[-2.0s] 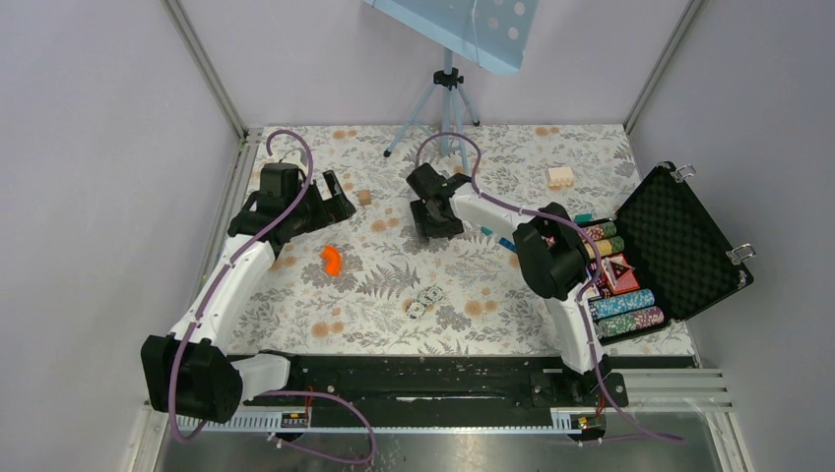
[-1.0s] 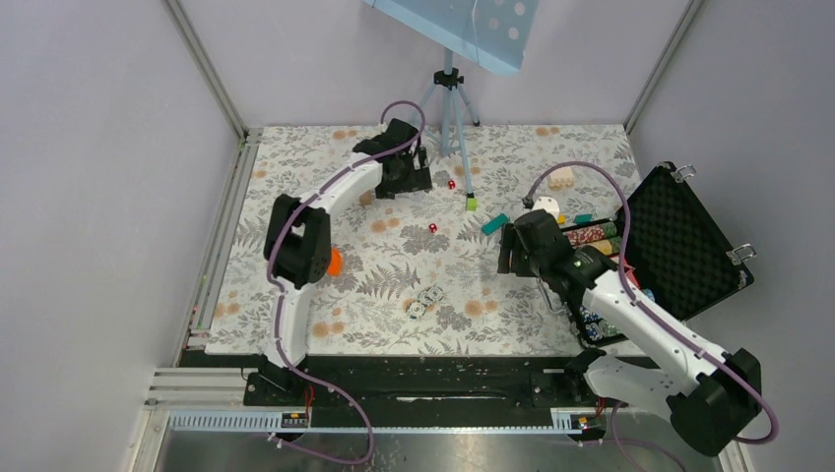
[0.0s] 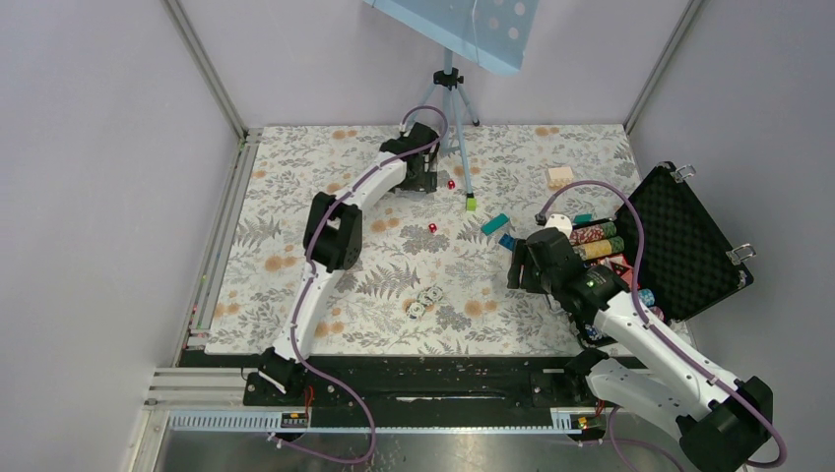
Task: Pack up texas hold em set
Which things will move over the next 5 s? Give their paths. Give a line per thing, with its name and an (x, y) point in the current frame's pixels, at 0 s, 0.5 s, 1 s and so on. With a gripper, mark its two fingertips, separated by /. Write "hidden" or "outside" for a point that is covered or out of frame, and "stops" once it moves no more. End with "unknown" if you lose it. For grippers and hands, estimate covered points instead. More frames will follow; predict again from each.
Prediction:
robot's left gripper: (395, 191)/(425, 191) (407, 193)/(425, 195) (409, 195)/(424, 196) (402, 203)/(420, 204) (397, 206)/(419, 207) (392, 185)/(415, 184) (384, 185)/(412, 177) (363, 203)/(394, 194) (356, 214)/(387, 206) (353, 214)/(386, 207) (351, 219)/(383, 212)
robot's right gripper: (510, 274)/(536, 276) (510, 274)/(537, 277) (511, 274)/(537, 276) (509, 275)/(535, 277) (509, 275)/(536, 278) (509, 275)/(536, 278) (499, 244)/(527, 248) (492, 206)/(515, 212) (497, 207)/(515, 213) (498, 206)/(513, 209) (491, 212)/(505, 214)

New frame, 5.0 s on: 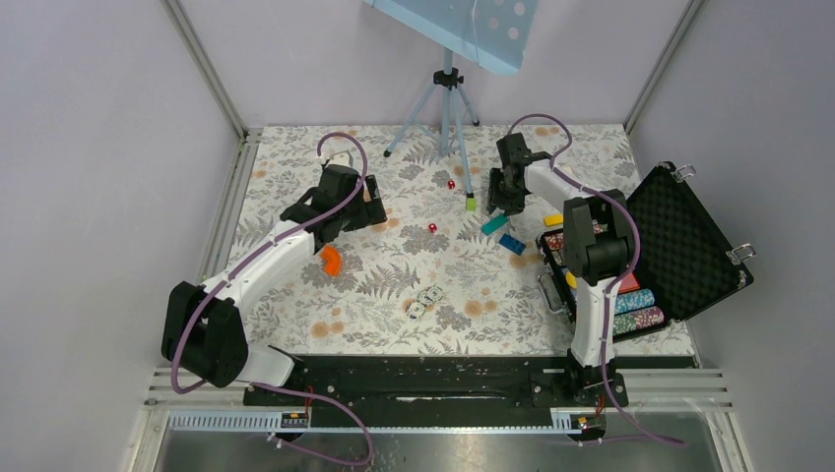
long teal block: (494, 224) (494, 224) (489, 229) (480, 236) (470, 248) (462, 267) (458, 271) (458, 271) (458, 271) (458, 271) (451, 264)
robot's left gripper: (351, 219)/(383, 212) (350, 219)/(382, 211) (349, 218)/(382, 211) (349, 220)/(382, 212) (349, 223)/(381, 216) (349, 225)/(381, 217) (349, 225)/(382, 217) (338, 222)/(373, 212) (329, 218)/(363, 205) (328, 219)/(360, 205) (334, 216)/(365, 202)
robot's right gripper: (491, 212)/(504, 214) (490, 210)/(506, 213) (493, 212)/(509, 215) (486, 220)/(500, 222) (466, 240)/(479, 241) (468, 259)/(484, 259) (472, 274)/(488, 274) (463, 268)/(485, 264) (453, 282)/(474, 274) (457, 280)/(469, 275) (461, 275)/(465, 273)

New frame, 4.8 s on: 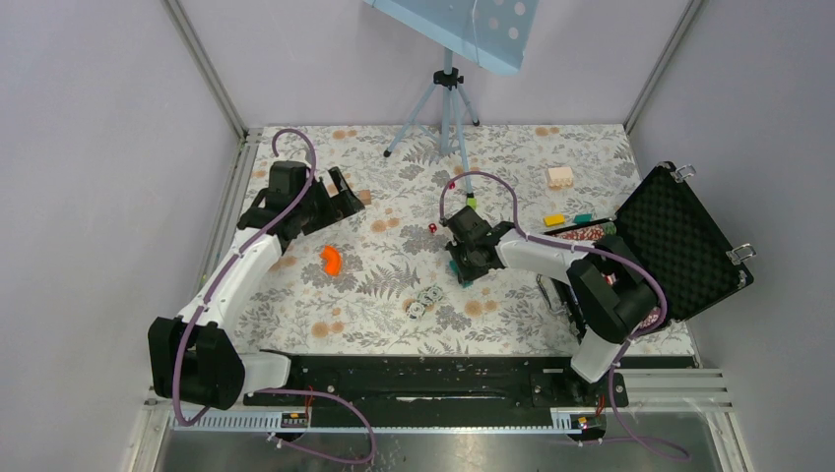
long teal block: (459, 272) (433, 245) (428, 252) (427, 251) (425, 250) (426, 250) (427, 248) (422, 220) (422, 182) (420, 159) (418, 149)
robot's left gripper: (331, 219)/(362, 205) (359, 217)/(383, 204) (397, 237)/(416, 228) (408, 238)/(420, 233) (414, 240)/(422, 237) (418, 241)/(423, 239) (421, 241)/(423, 241) (417, 221)/(419, 220) (413, 180)/(417, 181) (411, 150)/(414, 149) (413, 140)/(415, 137)
robot's right gripper: (464, 278)/(466, 277) (440, 258)/(444, 253) (435, 264)/(439, 257) (432, 265)/(435, 258) (432, 261)/(436, 255) (432, 261)/(436, 254) (434, 259)/(437, 252) (441, 255)/(455, 236) (498, 258)/(532, 237) (501, 264)/(536, 249) (500, 265)/(535, 253)

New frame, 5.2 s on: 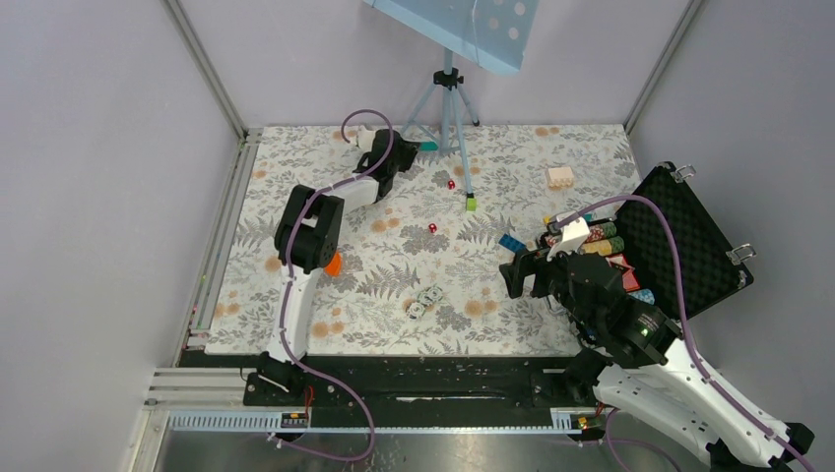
long teal block: (424, 146) (416, 143) (421, 134) hidden hidden hidden hidden (433, 147) (432, 151) (428, 160) (416, 176)
robot's left gripper: (416, 146)/(417, 144) (408, 146)/(409, 143) (411, 134)/(412, 131) (421, 135)/(421, 132) (420, 147)/(420, 144) (414, 152)/(415, 149) (415, 150)/(416, 147) (423, 150)/(424, 147) (425, 153)/(426, 150) (417, 162)/(418, 159) (404, 180)/(405, 177)
robot's right gripper: (500, 265)/(535, 254) (500, 266)/(535, 255) (501, 269)/(536, 258) (506, 271)/(541, 261) (509, 275)/(543, 264) (510, 276)/(545, 266) (512, 278)/(546, 268) (515, 279)/(549, 269) stops

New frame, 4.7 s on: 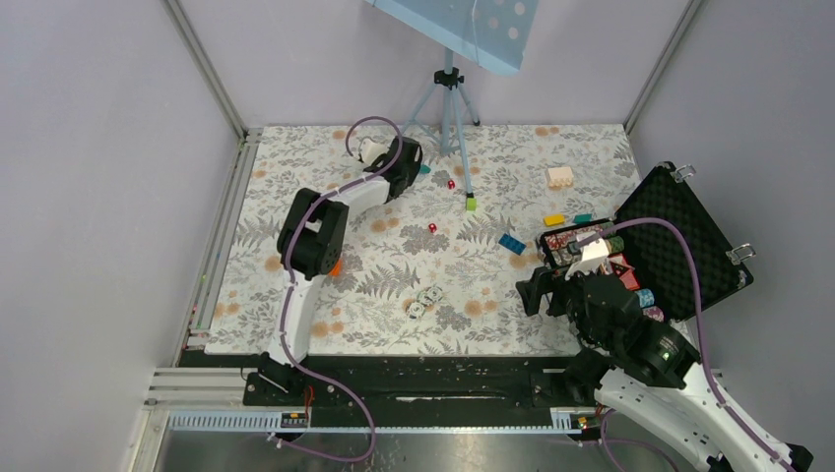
long teal block: (421, 168) (411, 182) (409, 176) (403, 177) (395, 184) hidden (415, 229) (438, 253) (434, 263) stops
robot's left gripper: (411, 170)/(413, 167) (401, 182)/(402, 180) (399, 168)/(401, 165) (393, 175)/(395, 172) (379, 188)/(381, 185) (363, 224)/(365, 221) (403, 228)/(406, 226) (432, 248)/(434, 247) (402, 253)/(422, 244) (357, 239)/(386, 223) (362, 243)/(391, 231)
robot's right gripper: (517, 282)/(551, 273) (517, 283)/(551, 275) (518, 283)/(553, 275) (519, 285)/(553, 276) (518, 286)/(553, 277) (516, 286)/(549, 278) (509, 285)/(543, 276) (508, 284)/(542, 276) (515, 270)/(554, 268) (506, 266)/(546, 264) (542, 239)/(578, 255)

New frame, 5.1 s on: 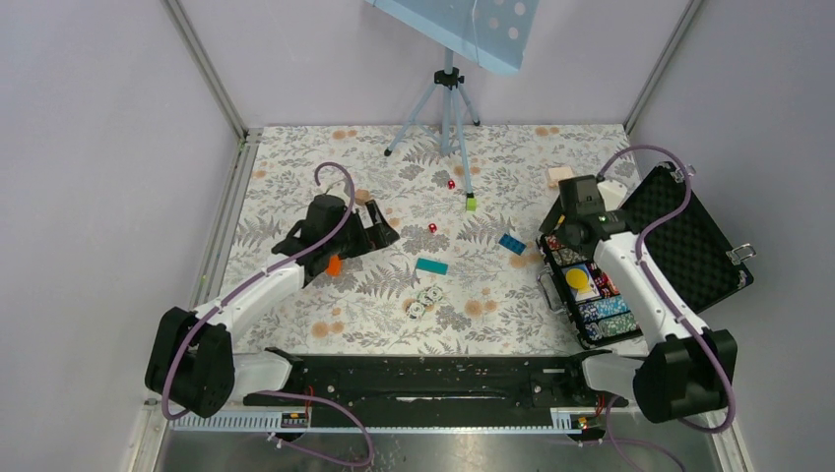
robot's left gripper: (368, 245)/(398, 236) (378, 249)/(408, 242) (379, 248)/(409, 242) (379, 250)/(408, 244) (379, 250)/(408, 244) (379, 250)/(409, 244) (379, 253)/(408, 246) (375, 256)/(405, 249) (374, 255)/(404, 248) (385, 252)/(413, 247) (388, 253)/(416, 250)
robot's right gripper: (553, 231)/(587, 250) (541, 226)/(572, 245) (528, 267)/(550, 282) (533, 263)/(547, 276) (541, 271)/(547, 276) (543, 271)/(543, 271) (518, 263)/(519, 263) (503, 266)/(503, 266) (534, 204)/(560, 216) (560, 206)/(584, 220) (550, 210)/(569, 224)

